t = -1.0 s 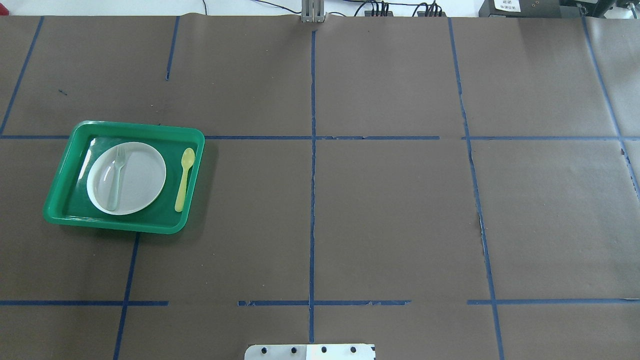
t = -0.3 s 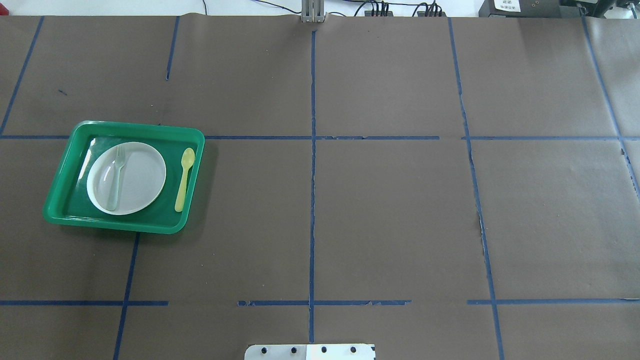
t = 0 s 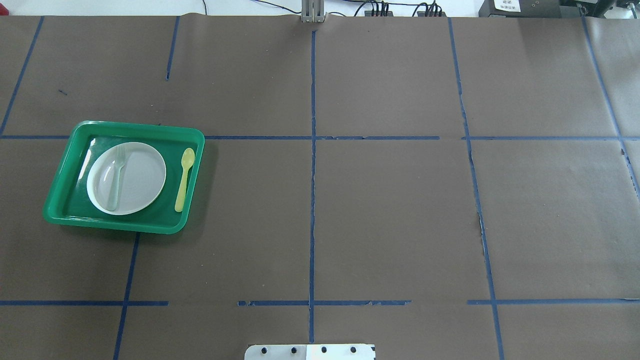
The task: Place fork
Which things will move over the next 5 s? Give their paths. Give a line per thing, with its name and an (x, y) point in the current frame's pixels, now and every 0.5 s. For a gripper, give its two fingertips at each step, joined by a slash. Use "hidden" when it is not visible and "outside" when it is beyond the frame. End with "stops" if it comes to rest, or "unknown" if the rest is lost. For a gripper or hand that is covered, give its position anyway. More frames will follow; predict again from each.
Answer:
pale green plastic fork: (116, 178) (116, 178) (116, 178) (116, 178) (116, 178) (116, 178) (118, 178) (117, 174) (96, 171) (78, 170) (76, 171)
robot's left gripper: outside outside/(24, 140) (38, 146)/(76, 150) (83, 164)/(120, 166) (98, 174)/(133, 175) (103, 177)/(132, 178) (116, 179)/(125, 179) (119, 175)/(125, 176) (96, 170)/(102, 170) (76, 168)/(82, 169) (73, 169)/(79, 170)

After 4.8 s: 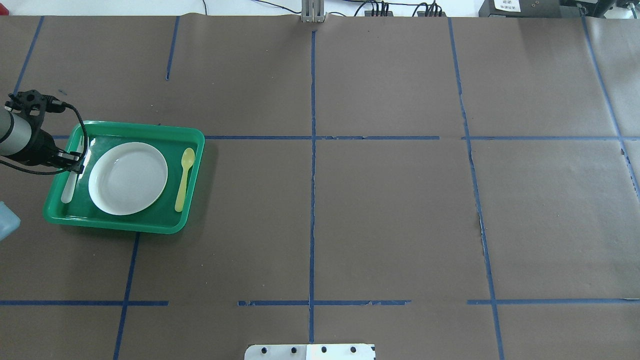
robot's left gripper: (74, 169)/(80, 170) (72, 169)/(78, 170) (55, 160)/(81, 164) (5, 118)/(43, 129) outside outside outside outside outside outside outside

